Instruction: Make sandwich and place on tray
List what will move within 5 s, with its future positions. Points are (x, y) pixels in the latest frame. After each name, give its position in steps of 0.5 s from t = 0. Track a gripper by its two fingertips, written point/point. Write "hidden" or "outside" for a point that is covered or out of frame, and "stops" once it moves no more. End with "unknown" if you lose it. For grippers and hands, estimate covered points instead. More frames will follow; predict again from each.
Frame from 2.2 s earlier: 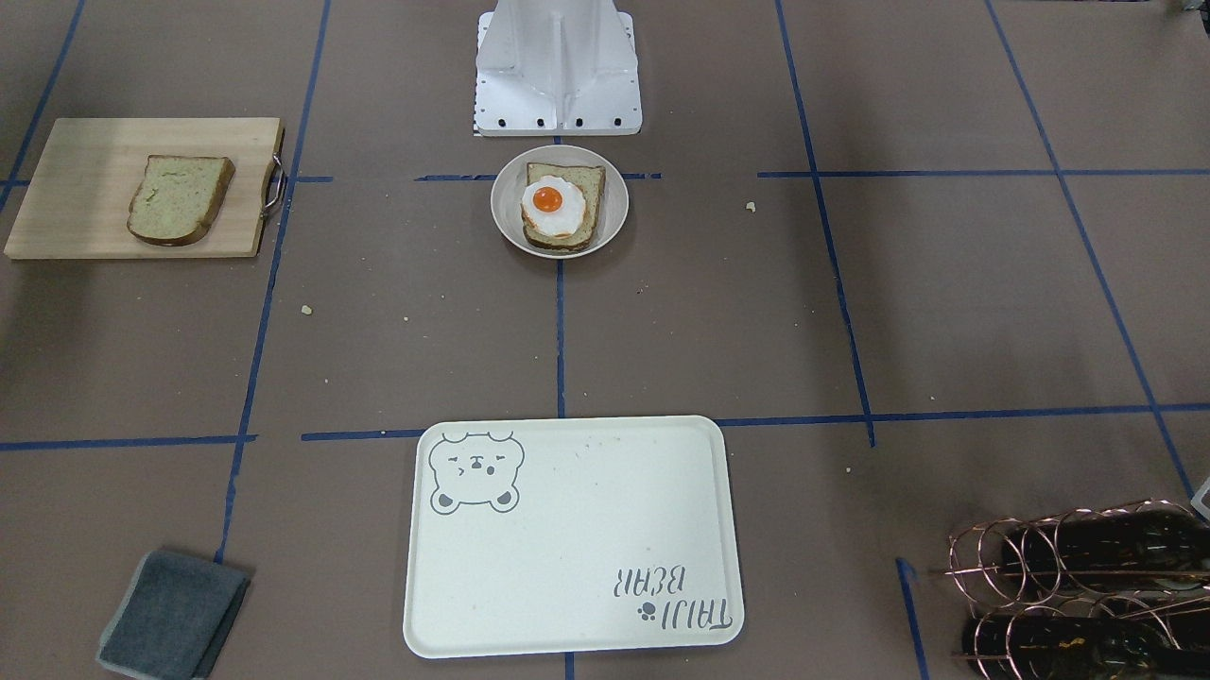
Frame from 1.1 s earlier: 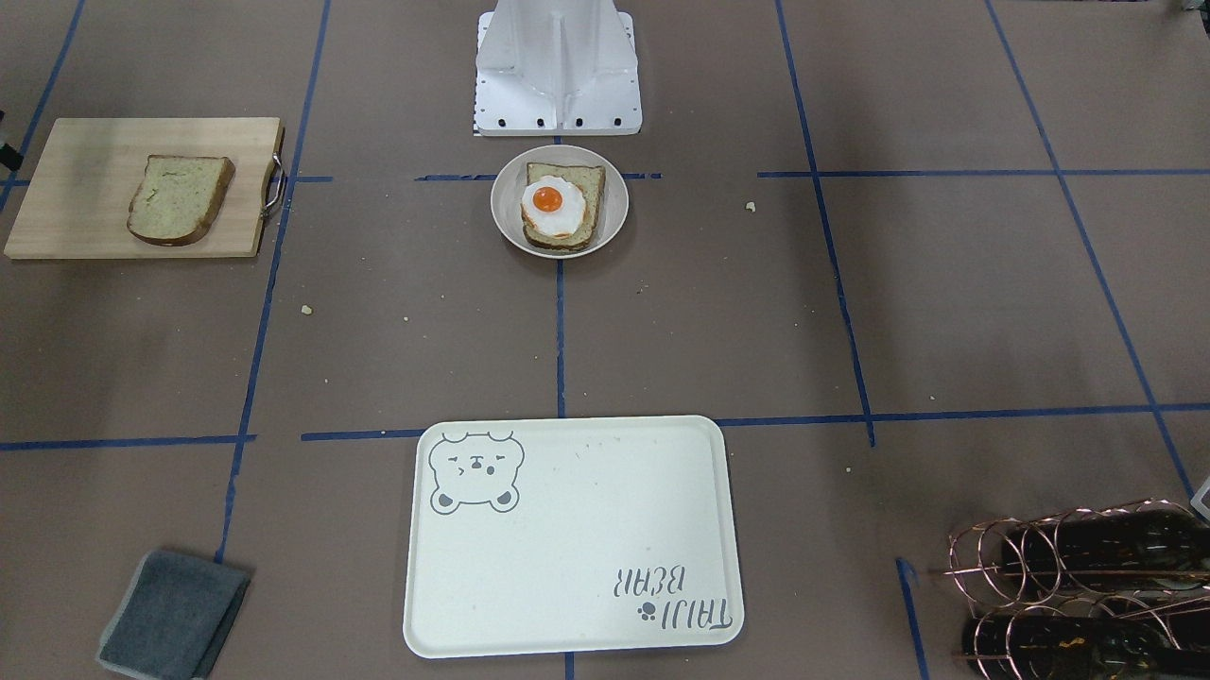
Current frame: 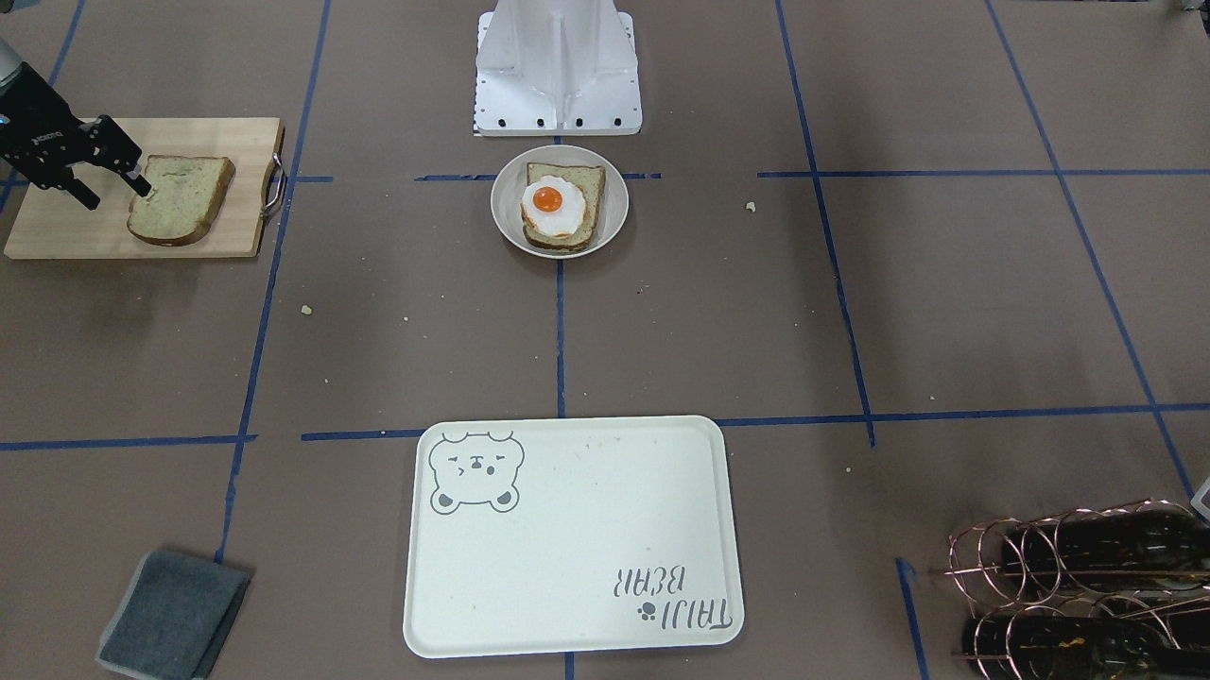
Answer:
plain bread slice: (180, 198) (187, 198) (194, 197) (202, 197) (266, 181) (335, 164) (404, 158) (471, 172) (537, 185) (565, 191) (565, 191)
robot's right gripper: (146, 195)/(97, 208) (161, 206)/(118, 215) (157, 211)/(140, 215) (158, 208)/(156, 209) (184, 174)/(183, 175) (247, 154)/(245, 155) (390, 159)/(388, 161) (506, 165)/(504, 166) (527, 188)/(525, 189) (520, 206)/(500, 217) (422, 272)/(362, 286)

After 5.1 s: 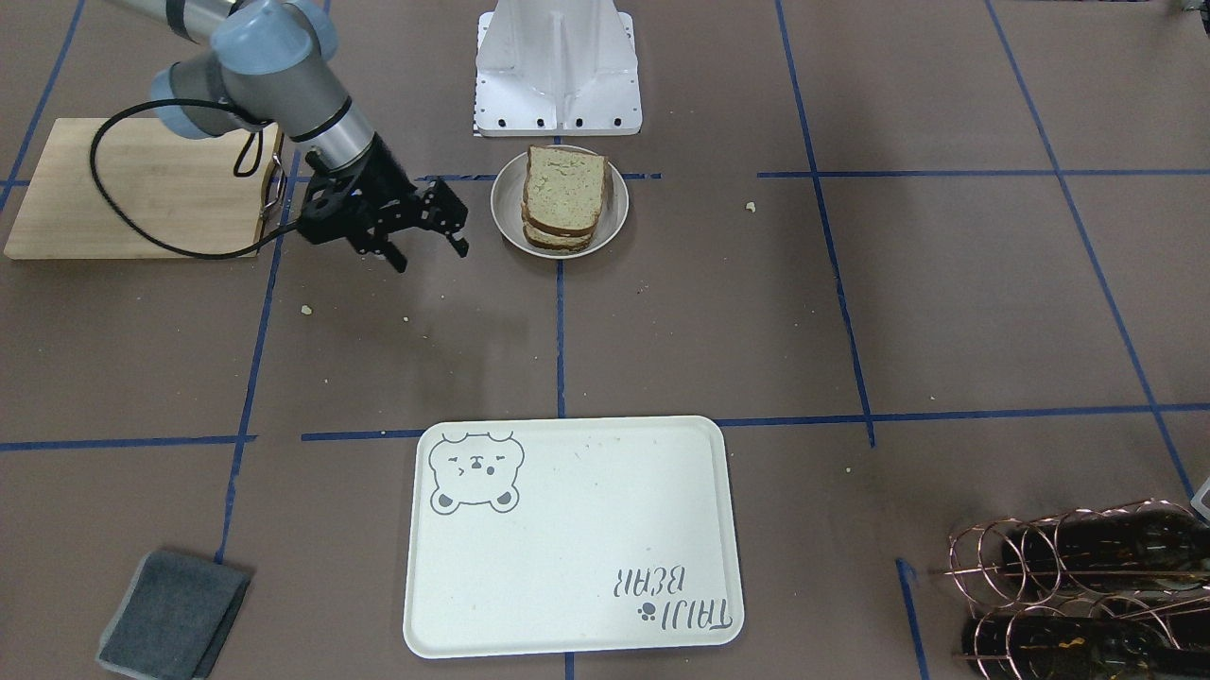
plain bread slice: (565, 191) (565, 191) (565, 191) (565, 191) (565, 191) (565, 191) (561, 196) (557, 202) (566, 261) (580, 341) (591, 416)
round white plate: (560, 202) (560, 202) (560, 202) (560, 202) (560, 202) (560, 202) (557, 205) (555, 207) (564, 265) (579, 346) (590, 421)
bread slice with egg topping: (562, 206) (562, 206) (562, 206) (562, 206) (562, 206) (562, 206) (559, 211) (557, 216) (566, 275) (580, 357) (590, 431)
robot's left gripper: outside outside (1101, 240)/(1025, 195) (819, 212)/(756, 189) (691, 210)/(648, 205) (658, 214)/(623, 210) (646, 212)/(620, 209) (625, 205)/(623, 205) (618, 194)/(616, 194) (661, 266)/(658, 265) (676, 421)/(673, 421)
robot's right gripper: (401, 281)/(339, 295) (120, 318)/(39, 335) outside outside outside outside outside stops

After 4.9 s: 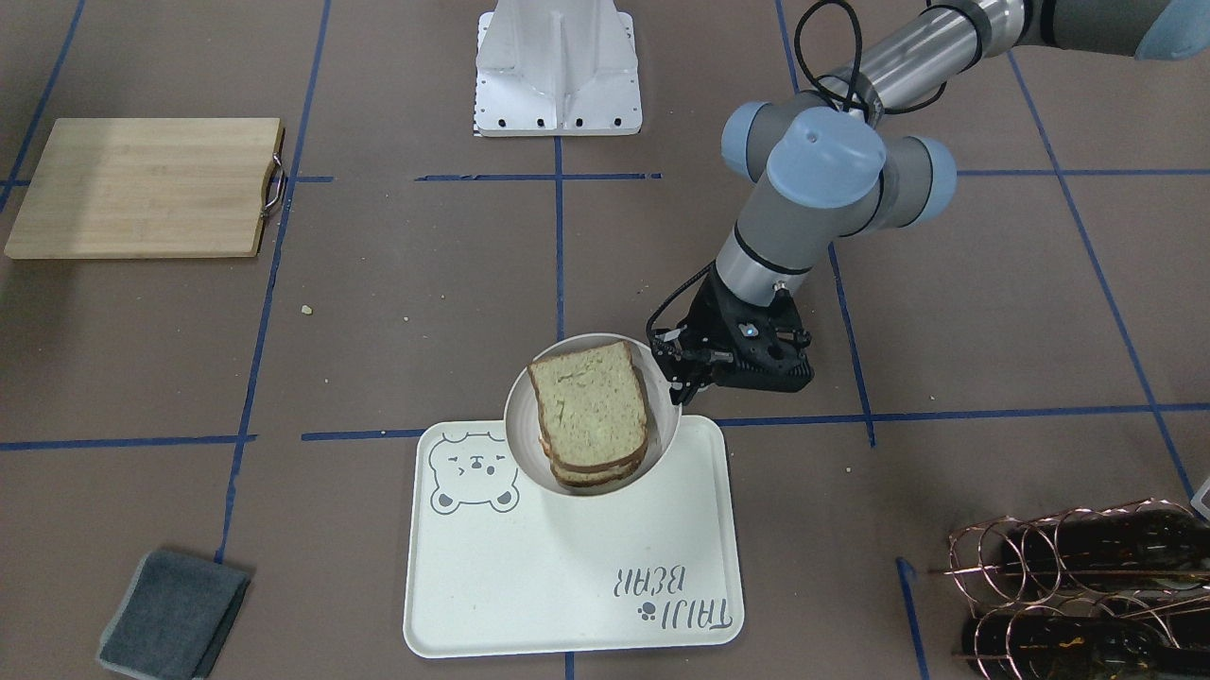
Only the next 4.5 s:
plain bread slice: (592, 408) (585, 453) (578, 498) (575, 521) stops
round white plate: (592, 414) (584, 456) (575, 497) (571, 519) stops
bread slice with egg topping: (592, 425) (582, 460) (572, 495) (567, 514) stops
robot's left gripper: (680, 396)/(677, 396) (654, 487)/(652, 486) (653, 498)/(641, 497) (719, 490)/(645, 477) (806, 387)/(727, 366) (965, 309)/(880, 283) (1165, 261)/(1083, 233) outside/(1208, 206) outside outside

